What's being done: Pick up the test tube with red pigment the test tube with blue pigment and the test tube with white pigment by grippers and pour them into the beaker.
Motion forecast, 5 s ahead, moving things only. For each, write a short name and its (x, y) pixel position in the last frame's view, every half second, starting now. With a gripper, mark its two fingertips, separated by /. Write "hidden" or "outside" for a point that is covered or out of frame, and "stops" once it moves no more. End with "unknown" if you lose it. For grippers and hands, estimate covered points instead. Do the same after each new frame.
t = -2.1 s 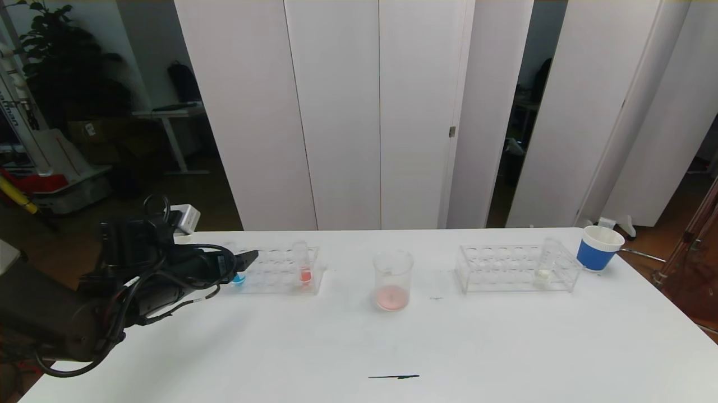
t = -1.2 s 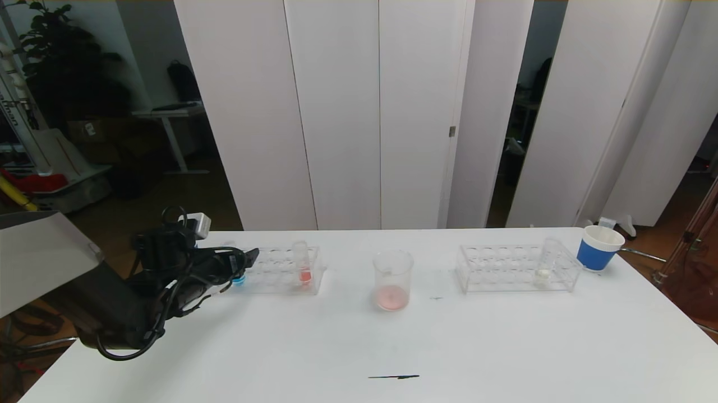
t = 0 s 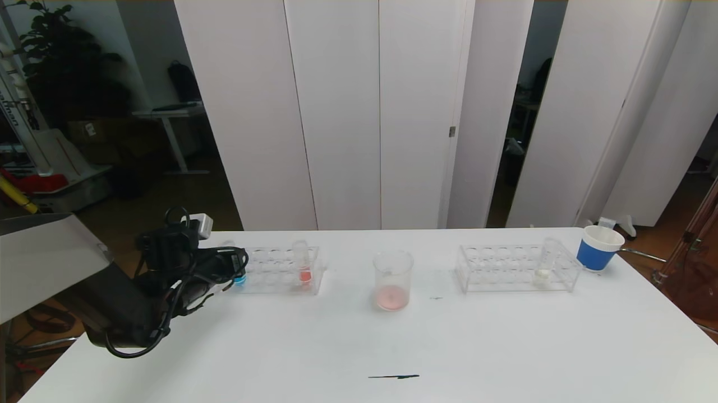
test tube with blue pigment: (233, 264) (231, 258) (223, 234) (257, 208) (299, 183) (343, 184) (364, 193) (371, 200) (372, 205) (370, 208) (368, 211)
left gripper: (230, 251)/(243, 251) (228, 246)/(241, 246) (219, 223)/(234, 225) (256, 195)/(272, 198) (301, 168)/(318, 172) (348, 168)/(363, 177) (374, 181)/(384, 193) (381, 188)/(389, 203) (382, 191)/(387, 209) (380, 197)/(383, 214) (380, 201)/(379, 219)

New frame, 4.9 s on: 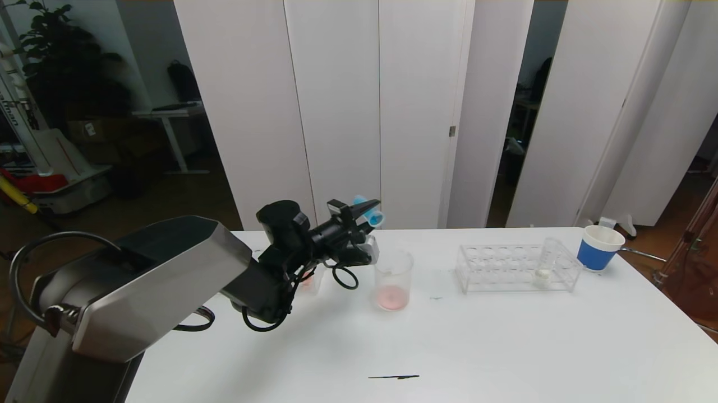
test tube with blue pigment: (368, 210) (369, 212) (368, 207) (369, 206) (369, 206) (365, 202) (347, 197) (313, 188) (267, 177) (195, 160) (158, 167)
left gripper: (379, 200)/(379, 218) (382, 202)/(379, 220) (381, 197)/(378, 216) (383, 197)/(378, 216) (383, 197)/(378, 216) (378, 191)/(376, 212) (360, 188)/(366, 205) (322, 179)/(334, 189) (268, 161)/(284, 166) (192, 141)/(209, 144) (154, 150)/(171, 152)

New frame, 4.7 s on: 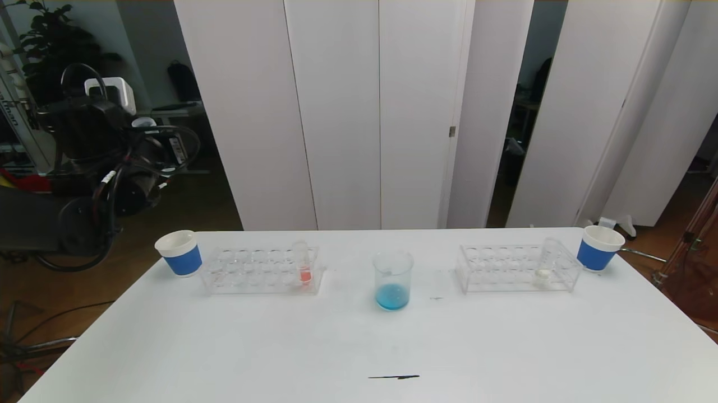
test tube with blue pigment: (154, 150) (162, 183) (171, 215) (177, 240) (179, 248) stops
left gripper: (149, 132)/(166, 134) (158, 166)/(174, 167) (167, 200)/(183, 201) (171, 223)/(192, 223) (166, 222)/(202, 222) (155, 210)/(198, 210) (121, 201)/(177, 203) (29, 253)/(128, 259) outside outside outside

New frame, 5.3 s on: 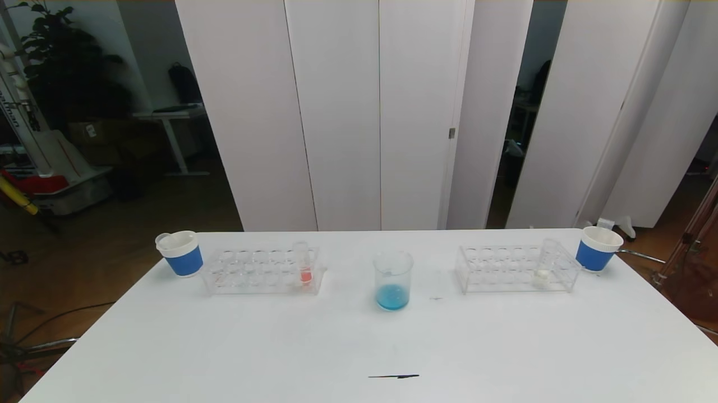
left gripper: outside outside outside outside outside outside outside outside (173, 181)/(239, 206) (237, 235)/(288, 242) (263, 252)/(307, 253)

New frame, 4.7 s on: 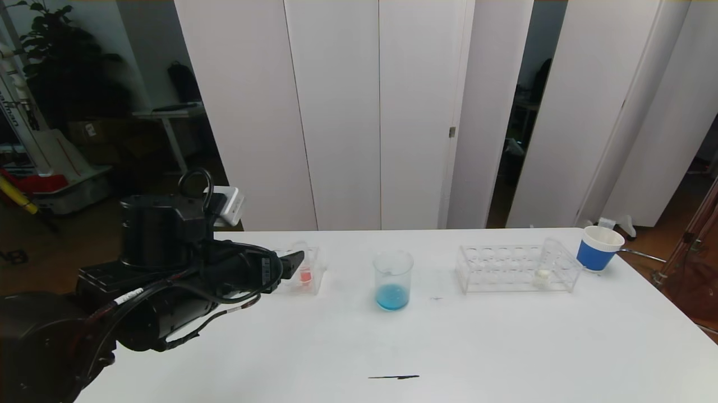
left gripper: (258, 253)/(304, 254) (265, 252)/(309, 253) (273, 251)/(313, 251) (279, 250)/(317, 250) (279, 248)/(316, 248) (279, 247)/(315, 247) (280, 246)/(315, 246) (282, 246)/(316, 246) (291, 247)/(310, 247) (292, 247)/(309, 247) (292, 238)/(309, 238)

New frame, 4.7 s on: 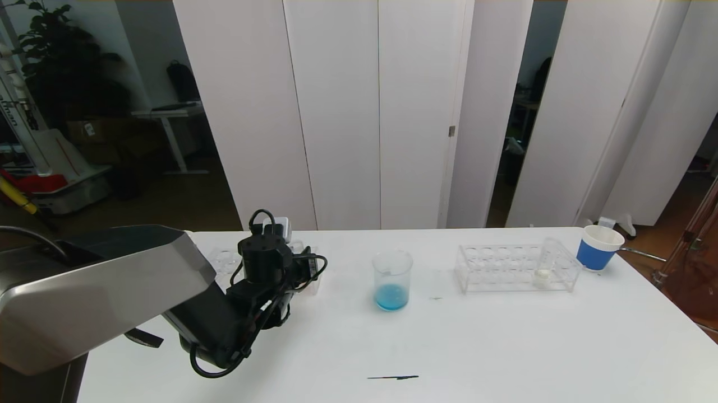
test tube with red pigment: (300, 263) (299, 245) (298, 228) (314, 222) (341, 224) (368, 226) (372, 227) (370, 225) (372, 226) (375, 228) (378, 228)
left gripper: (292, 247)/(309, 247) (292, 230)/(309, 230) (292, 212)/(310, 213) (312, 206)/(329, 211) (345, 208)/(359, 219) (378, 210)/(389, 227) (384, 214)/(390, 233) (383, 213)/(386, 233) (383, 218)/(382, 237) (388, 220)/(384, 239) (390, 221)/(385, 241)

